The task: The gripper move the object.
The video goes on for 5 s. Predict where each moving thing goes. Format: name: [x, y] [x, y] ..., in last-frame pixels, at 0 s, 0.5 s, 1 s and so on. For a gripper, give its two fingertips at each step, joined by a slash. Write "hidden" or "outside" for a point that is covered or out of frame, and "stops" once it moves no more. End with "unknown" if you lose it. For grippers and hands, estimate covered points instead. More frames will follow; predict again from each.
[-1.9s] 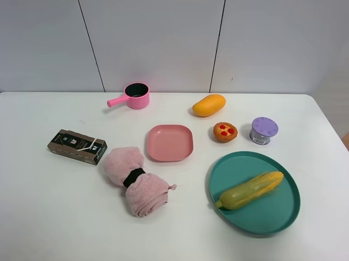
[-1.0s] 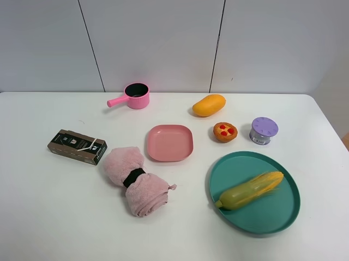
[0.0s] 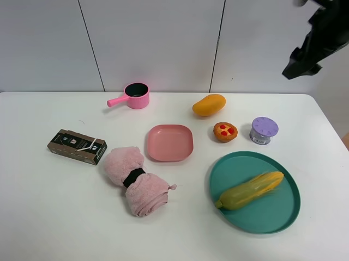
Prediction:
small toy tart with red topping: [225, 132] [225, 132] [225, 132] [225, 132] [225, 132] [225, 132] [225, 132] [225, 133] [220, 116] [177, 74] [146, 81]
black robot gripper: [287, 77]/[312, 73] [263, 93]/[279, 92] [242, 105]/[254, 105] [233, 113]/[248, 110] [229, 123]/[243, 118] [223, 136]/[236, 131] [221, 144]/[232, 139] [220, 147]/[230, 142] [215, 129]/[227, 123] [168, 92]/[184, 86] [123, 82]/[137, 89]

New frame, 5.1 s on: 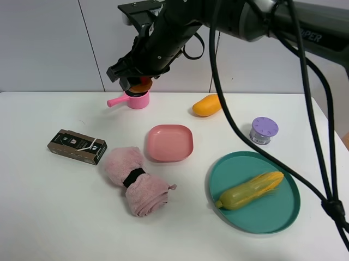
small toy tart with red topping: [139, 83] [137, 110] [130, 111] [129, 122] [128, 133] [127, 134] [126, 131] stops
black robot gripper: [112, 80]/[125, 89] [111, 112]/[126, 117] [107, 117]/[121, 119] [109, 129]/[123, 129] [111, 141]/[125, 140] [111, 142]/[124, 143] [110, 139]/[120, 141] [112, 108]/[122, 112] [128, 14]/[140, 19] outside outside

